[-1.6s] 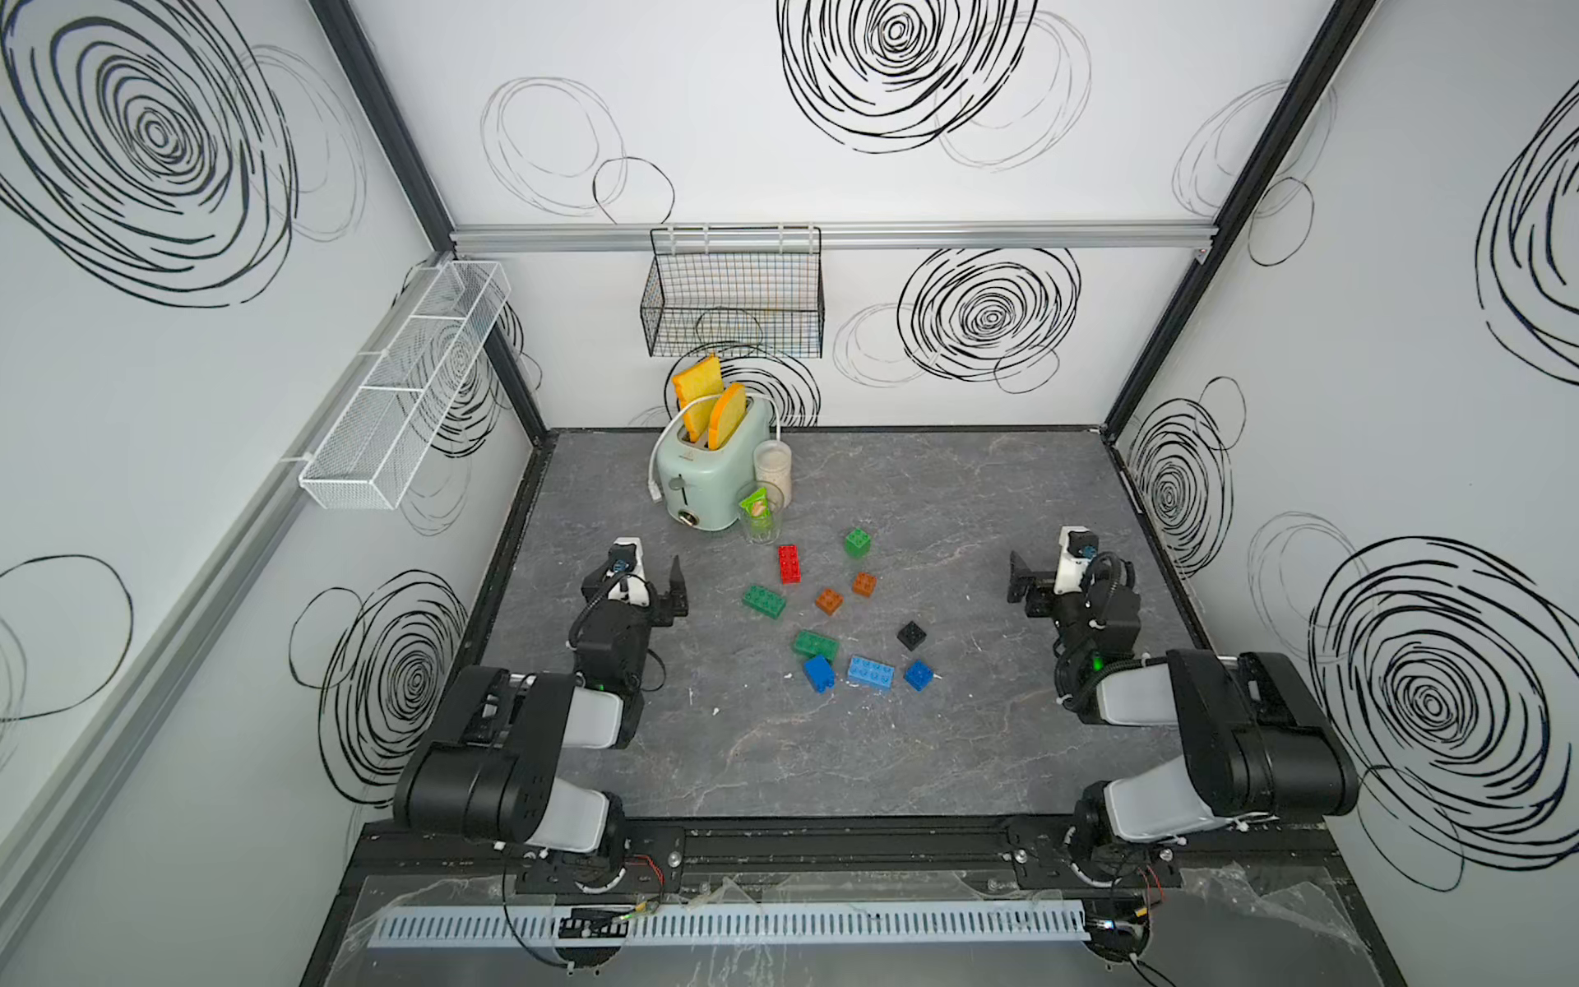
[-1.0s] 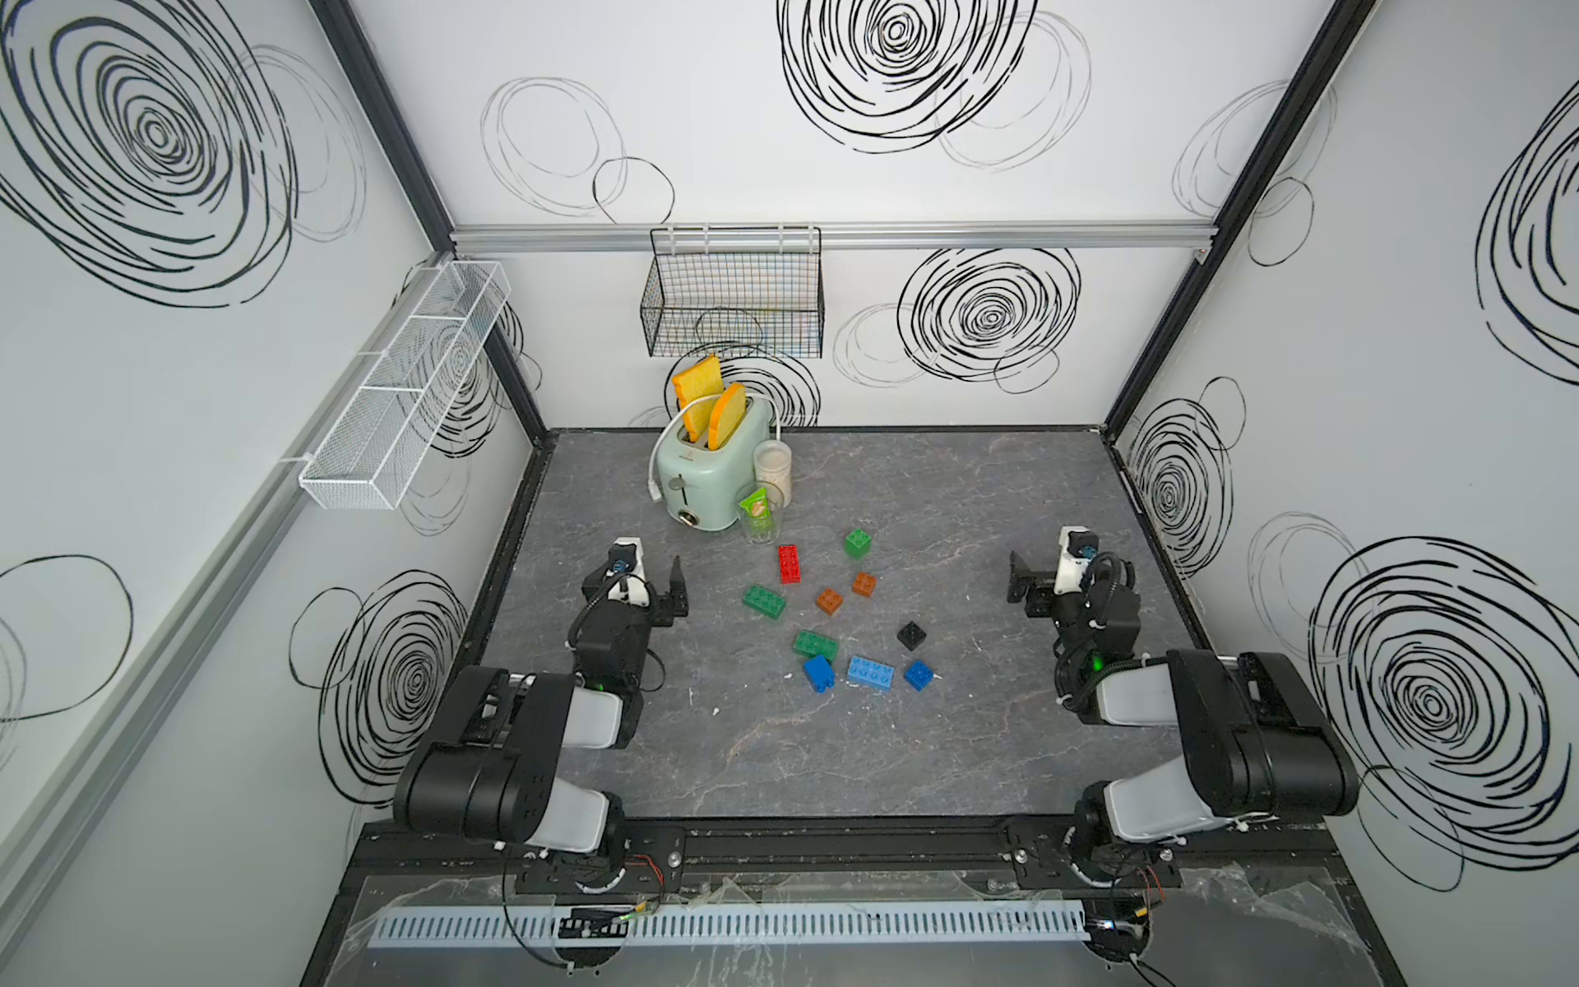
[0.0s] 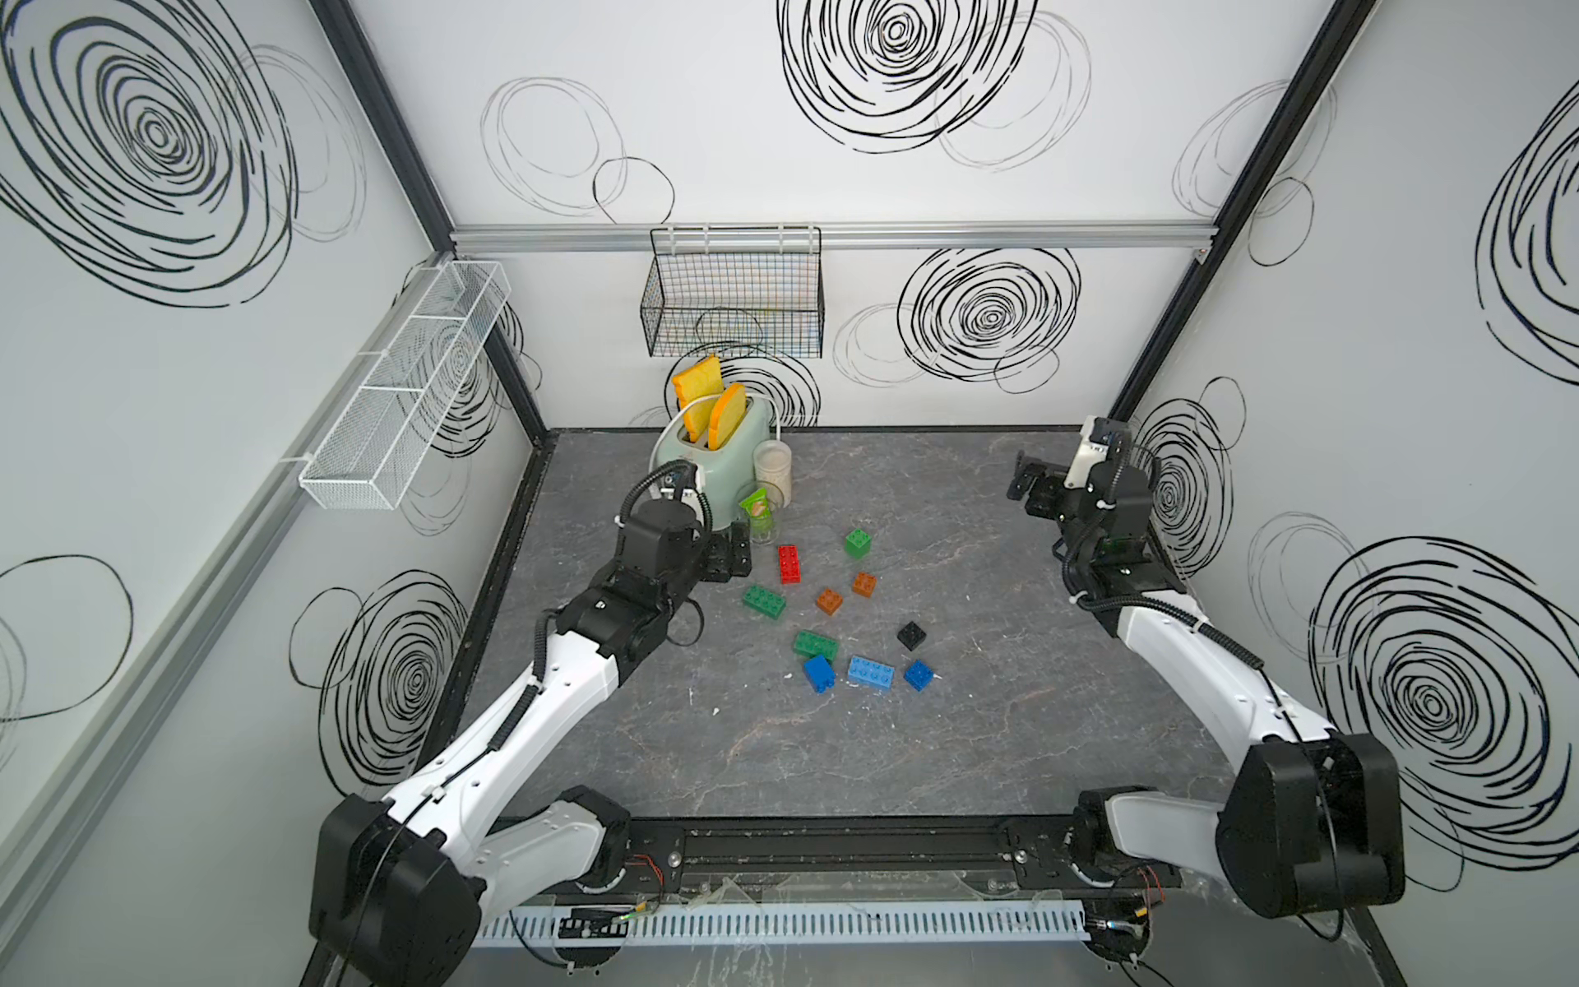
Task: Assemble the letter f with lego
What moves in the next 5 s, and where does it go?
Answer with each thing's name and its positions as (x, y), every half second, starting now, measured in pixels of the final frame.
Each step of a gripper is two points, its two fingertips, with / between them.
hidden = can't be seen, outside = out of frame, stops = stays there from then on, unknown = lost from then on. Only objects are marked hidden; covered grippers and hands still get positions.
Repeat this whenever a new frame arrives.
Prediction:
left gripper: (681, 528)/(747, 531) (741, 582)/(786, 603) (798, 631)/(824, 670) (832, 660)/(855, 702) (822, 665)/(868, 685) (809, 661)/(851, 678) (801, 659)/(839, 674) (798, 659)/(833, 676) (796, 659)/(828, 678) (792, 654)/(816, 675) (793, 646)/(806, 669)
right gripper: (1019, 454)/(1086, 466) (974, 529)/(1024, 518) (939, 591)/(972, 560) (945, 599)/(962, 564) (955, 619)/(960, 579) (953, 627)/(951, 589) (952, 632)/(944, 595) stops

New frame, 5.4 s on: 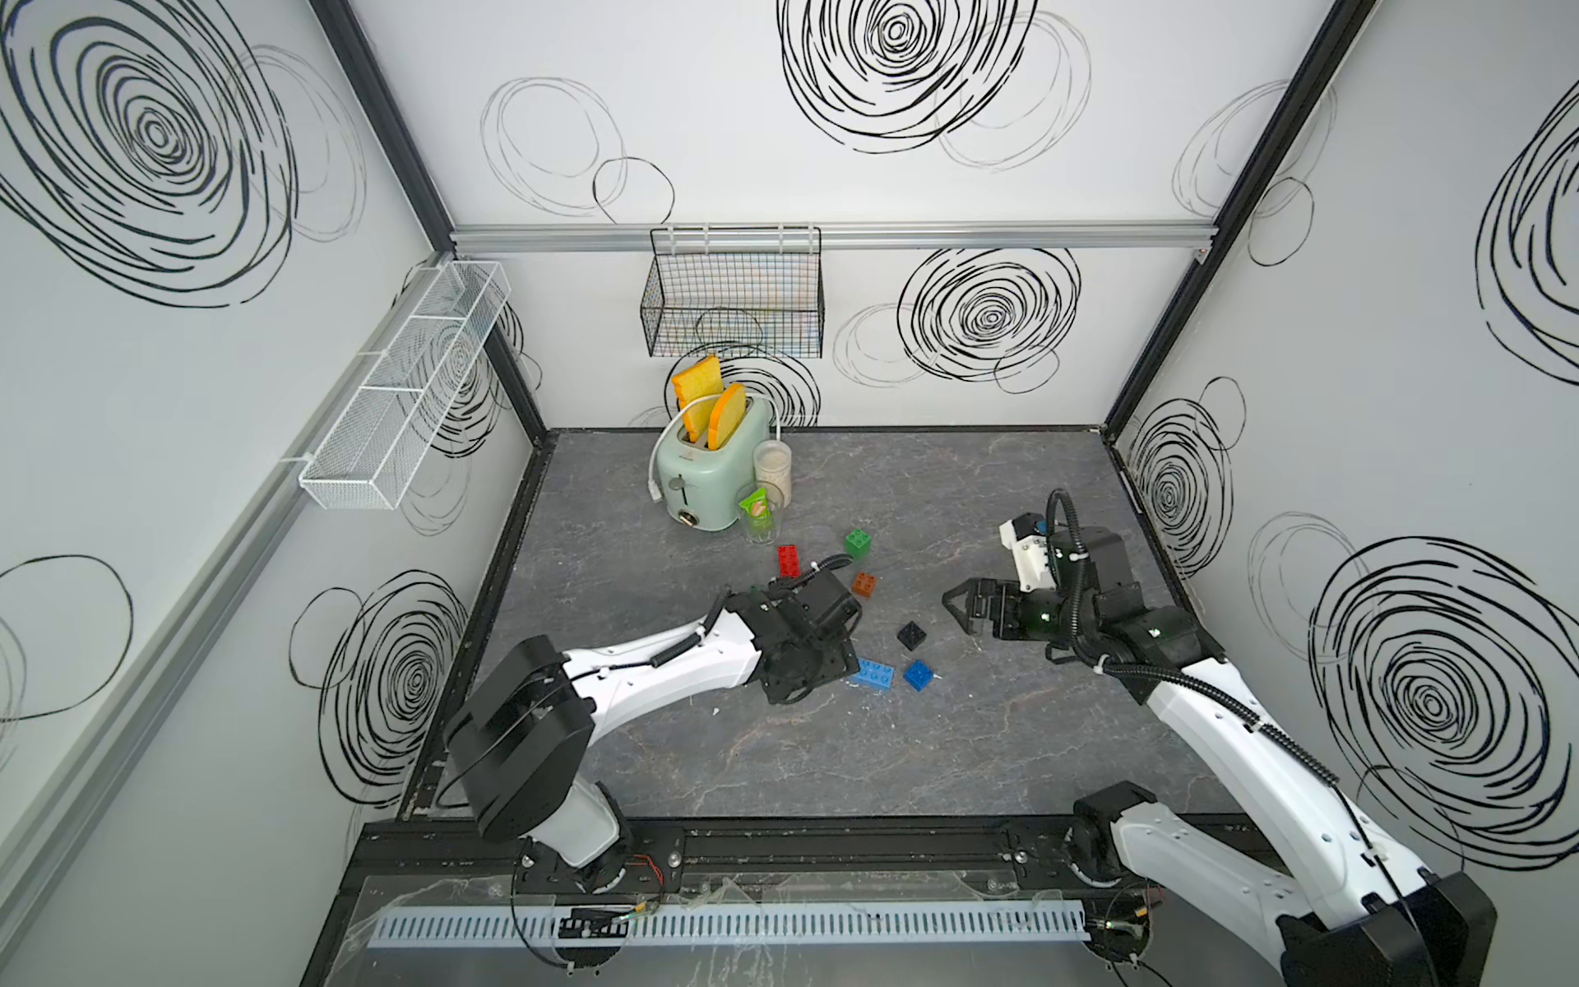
dark blue lego brick: hidden hidden hidden hidden (804, 671) (814, 701) (815, 719) (816, 737) (820, 741) (826, 733) (829, 725)
left gripper: (797, 654)/(822, 669) (792, 659)/(816, 672) (787, 661)/(811, 674) (785, 661)/(809, 674) (787, 674)/(817, 679) (799, 701)/(829, 698) (802, 718)/(830, 716) (804, 734)/(831, 734) (807, 738)/(834, 738) (813, 729)/(841, 729) (804, 698)/(852, 701)

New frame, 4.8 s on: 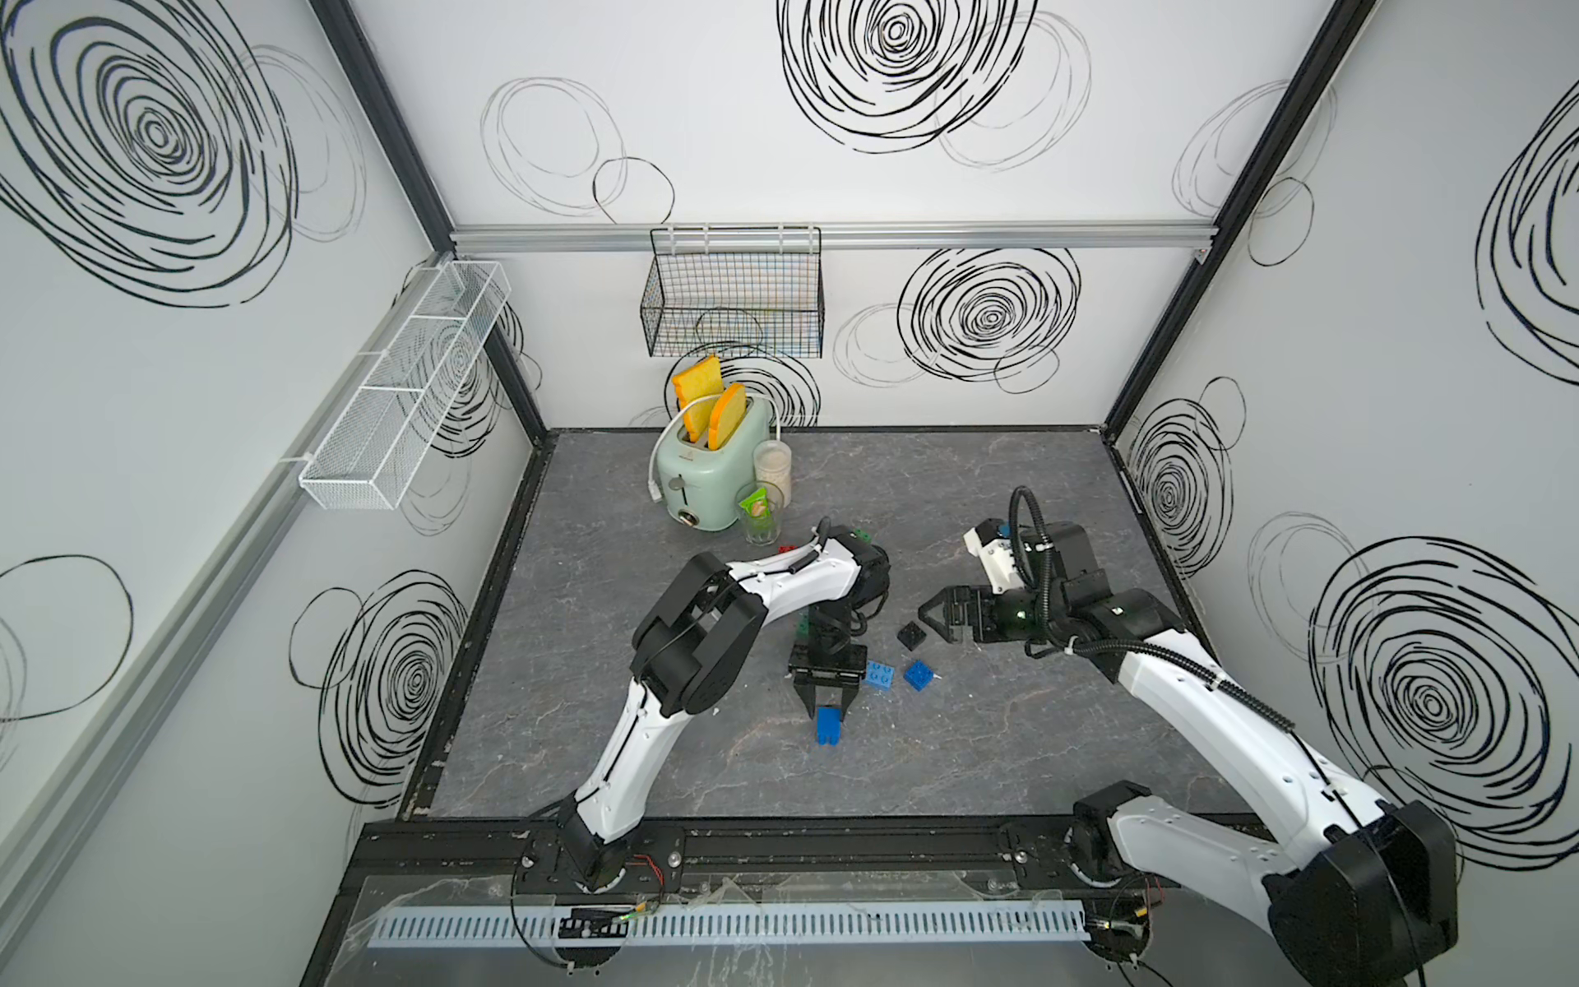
left gripper: (814, 721)/(844, 721) (789, 664)/(864, 671) (817, 713)/(868, 755) (798, 734)/(866, 747) (790, 734)/(858, 745) (786, 729)/(848, 744) (781, 724)/(838, 743) (788, 722)/(837, 739) (799, 721)/(839, 735) stops

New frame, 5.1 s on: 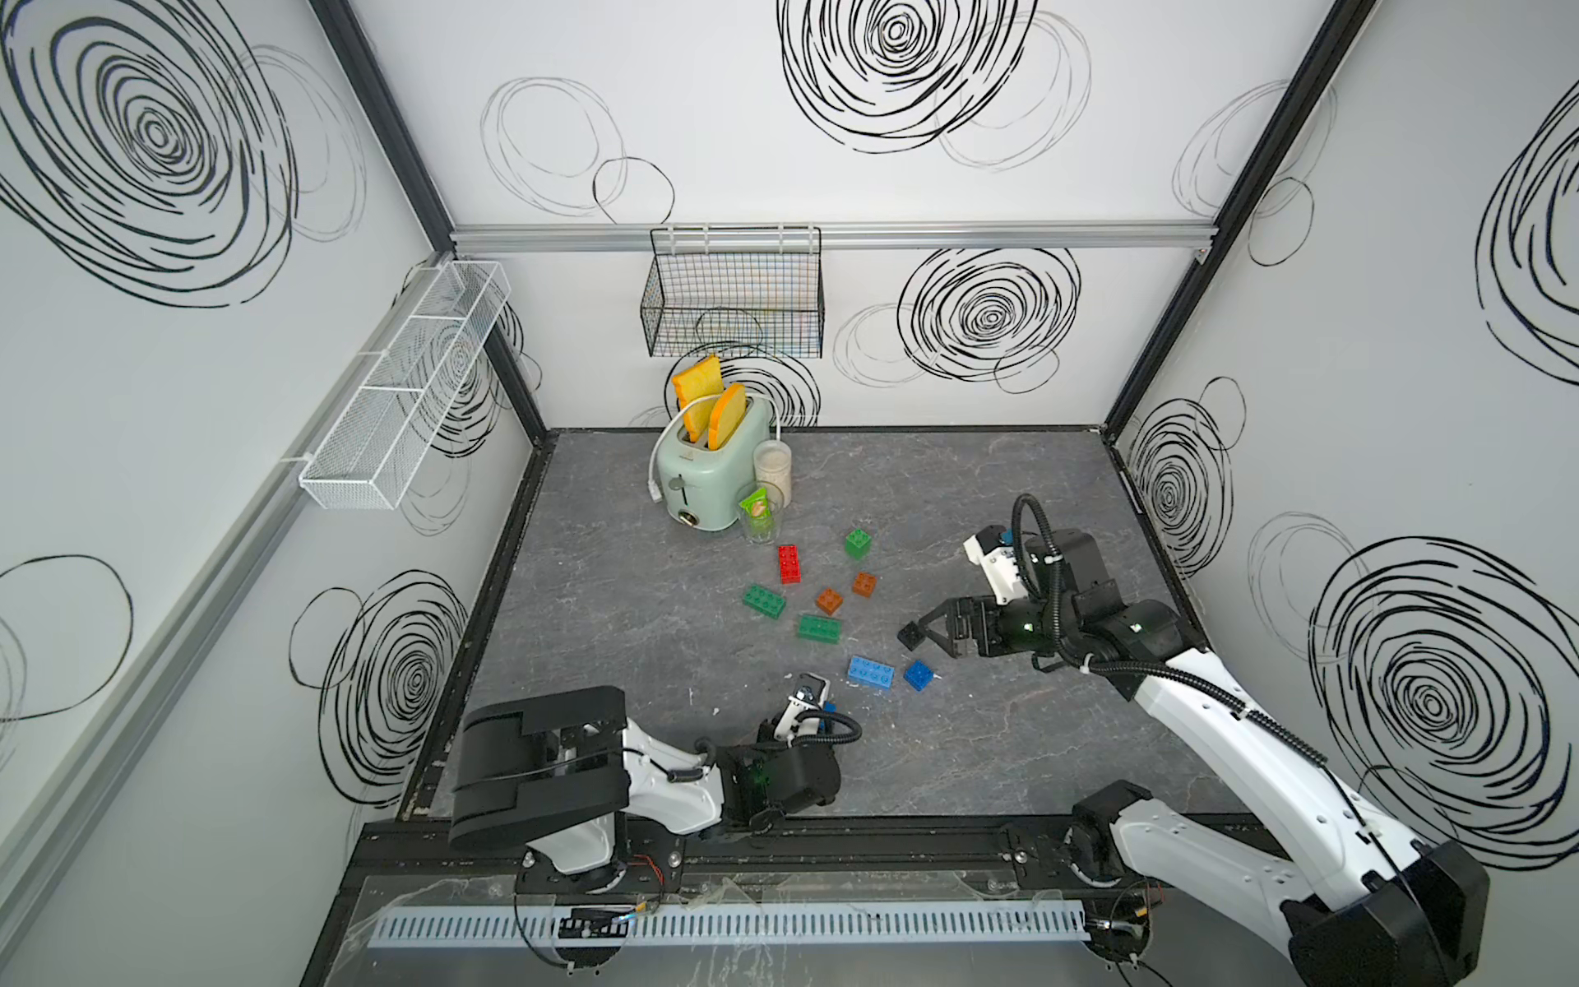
left gripper: (807, 713)/(834, 725) (794, 701)/(822, 713) (803, 668)/(832, 678) (801, 676)/(832, 683) (798, 690)/(831, 693) (794, 702)/(830, 702) (791, 682)/(841, 686) (769, 660)/(803, 680) (747, 639)/(765, 675) (730, 638)/(749, 675) (725, 637)/(745, 676)
right gripper: (947, 654)/(915, 622) (947, 651)/(915, 622) (947, 645)/(920, 613) (949, 643)/(922, 612) (951, 642)/(924, 612) (952, 642)/(925, 612) (949, 643)/(923, 613) (902, 659)/(886, 624) (856, 675)/(849, 634) (851, 682)/(850, 644) (850, 683)/(855, 653)

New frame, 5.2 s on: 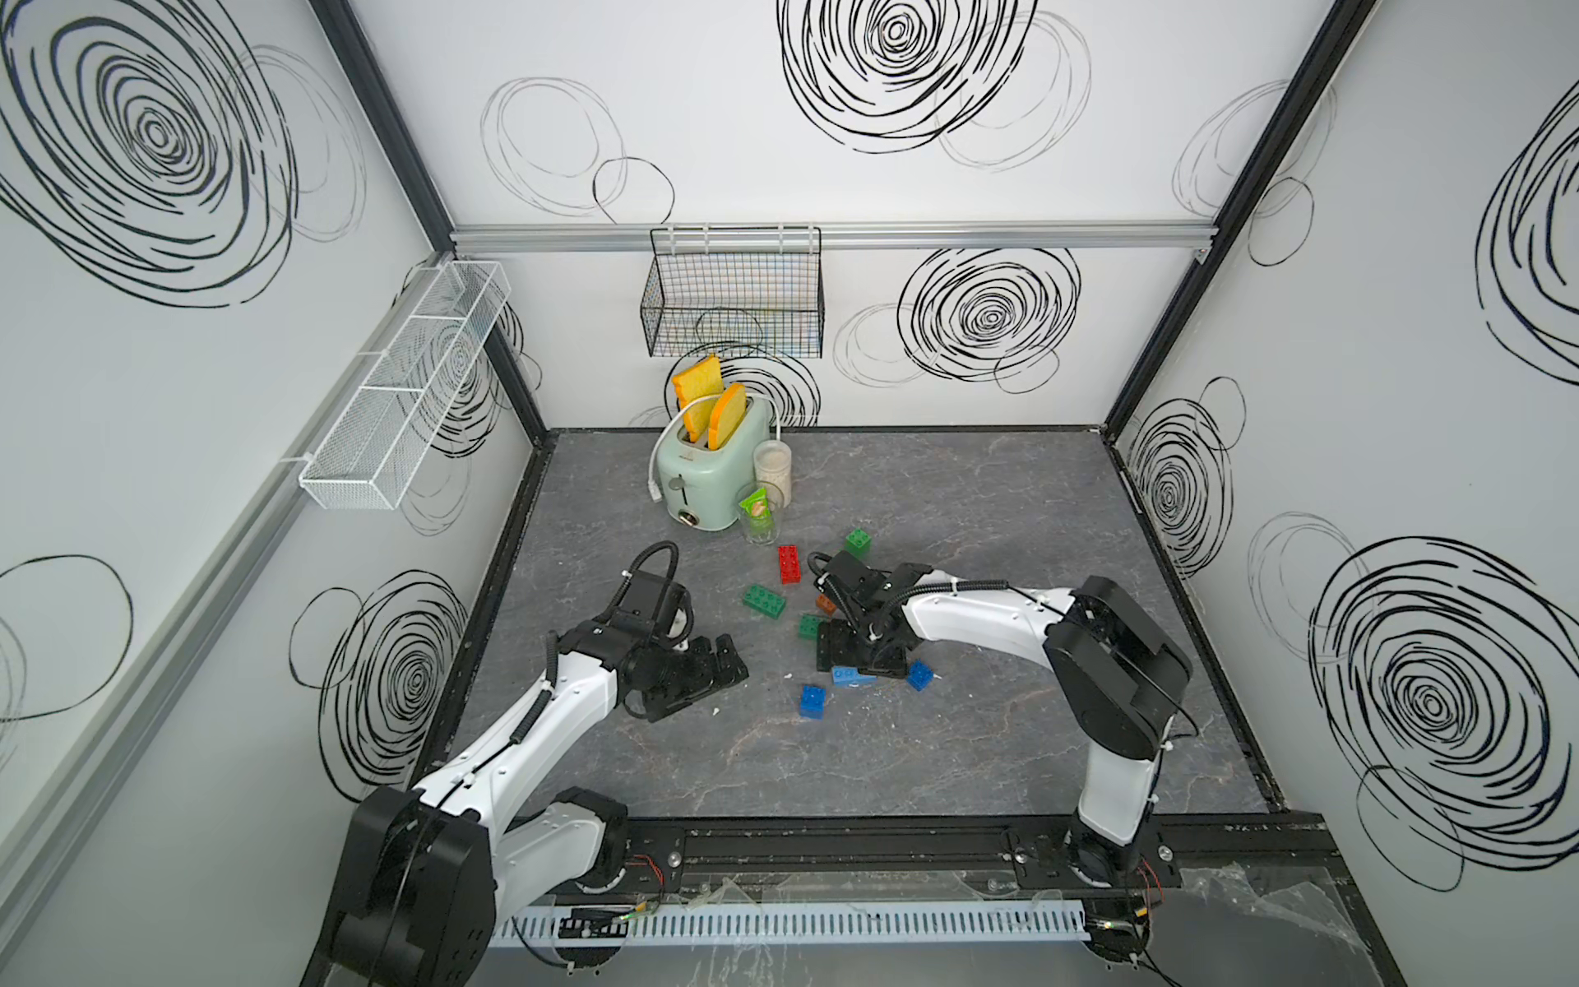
long light blue lego brick: (854, 674) (854, 674) (859, 662) (865, 651) hidden (856, 666) hidden hidden (819, 703) stops
left gripper: (725, 637)/(745, 676) (725, 637)/(745, 676) (749, 652)/(766, 691) (773, 667)/(787, 706) (778, 665)/(793, 703) (728, 632)/(750, 667) (708, 632)/(730, 669) stops
right gripper: (849, 683)/(856, 656) (851, 683)/(859, 659) (856, 672)/(863, 647) (861, 661)/(868, 636) (866, 652)/(873, 627) (838, 682)/(845, 657) (812, 695)/(820, 671) (815, 705)/(822, 681) stops

